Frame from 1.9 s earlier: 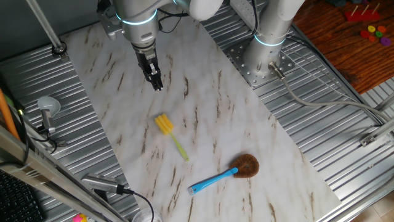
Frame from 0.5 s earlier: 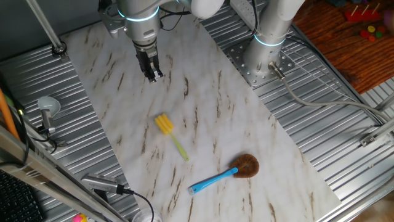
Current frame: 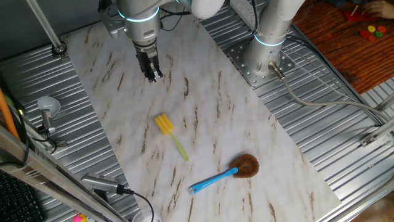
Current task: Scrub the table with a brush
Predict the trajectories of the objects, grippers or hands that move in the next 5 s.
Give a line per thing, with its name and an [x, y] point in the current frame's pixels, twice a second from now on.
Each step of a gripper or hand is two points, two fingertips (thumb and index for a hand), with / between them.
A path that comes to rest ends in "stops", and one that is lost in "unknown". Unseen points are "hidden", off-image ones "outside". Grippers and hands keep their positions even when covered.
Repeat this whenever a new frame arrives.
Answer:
human hand: [371, 14]/[364, 7] [368, 18]/[362, 15] [366, 37]/[360, 32] [370, 23]/[364, 16] [369, 16]/[363, 9] [372, 24]/[367, 20] [373, 21]/[369, 18] [370, 11]/[366, 5] [376, 23]/[372, 19] [381, 30]/[378, 26] [374, 16]/[369, 12]
gripper: [152, 82]/[152, 82] [152, 82]/[152, 82] [153, 82]/[153, 82] [153, 82]/[153, 82] [147, 93]/[147, 93] [147, 99]/[147, 99] [147, 98]/[147, 98] [152, 107]/[152, 107] [169, 125]/[165, 125] [173, 126]/[163, 129] [176, 135]/[166, 138]

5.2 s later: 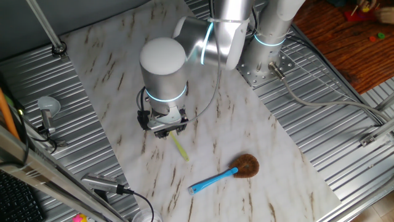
yellow sponge brush with green handle: [171, 134] [171, 134] [171, 134] [171, 134] [171, 134] [171, 134] [171, 134] [171, 134] [171, 134] [170, 133] [170, 126]
human hand: [368, 9]/[363, 6] [373, 12]/[369, 7] [378, 27]/[374, 24] [382, 35]/[377, 31] [378, 25]/[374, 19] [372, 22]/[367, 17] [369, 33]/[364, 29] [369, 21]/[363, 17] [369, 12]/[363, 7] [371, 12]/[365, 6] [367, 14]/[361, 7]
gripper: [177, 133]/[167, 137] [177, 134]/[166, 137] [178, 138]/[168, 142] [183, 138]/[174, 142] [181, 138]/[176, 141] [181, 143]/[176, 145] [181, 146]/[176, 147] [182, 147]/[177, 149] [181, 147]/[178, 148] [179, 145]/[177, 146] [177, 138]/[174, 139]

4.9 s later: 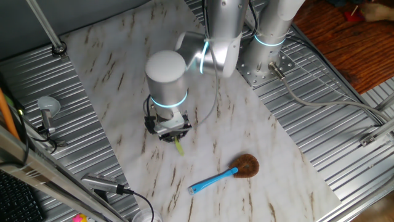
yellow sponge brush with green handle: [170, 128] [169, 120] [169, 118] [169, 118] [175, 117] [179, 117] [177, 117] [170, 120] [165, 120] [167, 119] [176, 115]
red ring-stacking peg toy: [361, 14] [361, 14] [361, 14] [361, 14] [365, 16] [369, 18] stops
human hand: [366, 14]/[360, 7] [371, 15]/[365, 7] [363, 17]/[362, 9] [361, 18]/[360, 12] [370, 14]/[366, 10] [378, 10]/[372, 7] outside outside outside outside outside
gripper: [178, 141]/[175, 142] [175, 134]/[173, 135] [177, 130]/[175, 131] [177, 131]/[174, 132] [179, 133]/[176, 134] [184, 130]/[182, 131] [184, 131]/[182, 131] [176, 134]/[174, 135] [171, 134]/[168, 135] [171, 134]/[168, 135] [178, 131]/[175, 132]

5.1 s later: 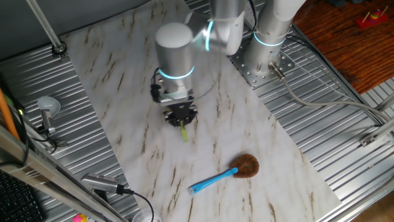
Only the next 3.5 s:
yellow sponge brush with green handle: [179, 114] [180, 114] [179, 114] [171, 122] stops
gripper: [186, 127]/[183, 128] [188, 125]/[186, 126] [181, 131]/[179, 132] [177, 135]/[175, 136] [181, 132]/[176, 134] [182, 125]/[168, 128] [178, 122]/[172, 123] [174, 123]/[174, 123]

